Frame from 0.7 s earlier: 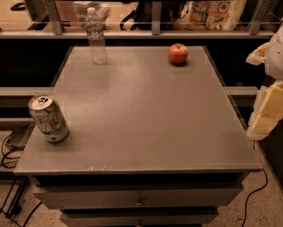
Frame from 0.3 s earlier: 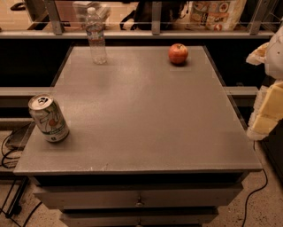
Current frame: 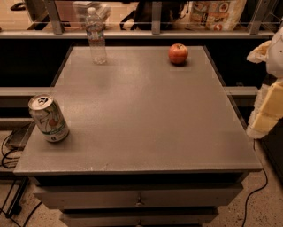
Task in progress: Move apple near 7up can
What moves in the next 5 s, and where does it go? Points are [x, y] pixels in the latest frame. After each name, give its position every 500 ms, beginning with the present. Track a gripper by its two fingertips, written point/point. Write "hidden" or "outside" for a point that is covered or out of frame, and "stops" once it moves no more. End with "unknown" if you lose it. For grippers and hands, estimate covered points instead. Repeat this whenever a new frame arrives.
robot gripper: [253, 134]/[249, 58] [240, 117]/[250, 48] [220, 94]/[240, 35] [209, 86]/[231, 31] [203, 83]/[227, 31] [185, 78]/[212, 34] [173, 74]/[200, 36] [166, 69]/[193, 37] [165, 66]/[190, 38] [163, 65]/[185, 40] [163, 64]/[178, 45]

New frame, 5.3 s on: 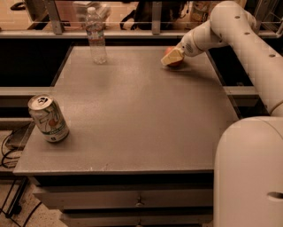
red apple: [174, 56] [174, 53] [173, 49] [173, 47] [170, 48] [153, 55] [130, 66] [121, 69] [109, 75] [93, 86] [82, 100]
robot gripper: [164, 62]/[172, 50] [164, 59]/[171, 46] [165, 57]/[169, 42] [164, 55]/[167, 40] [162, 56]/[165, 41] [146, 65]/[148, 47] [123, 77]/[124, 56] [115, 81]/[116, 60] [103, 88]/[103, 64] [90, 100]/[86, 74] [80, 115]/[75, 87]

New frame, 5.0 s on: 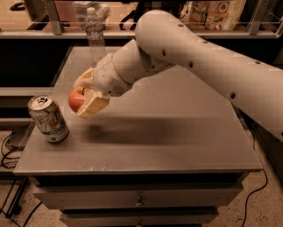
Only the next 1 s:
red apple: [82, 100] [83, 108] [83, 117]
robot gripper: [80, 115]/[75, 87] [83, 131]/[78, 85] [85, 148]/[80, 82]

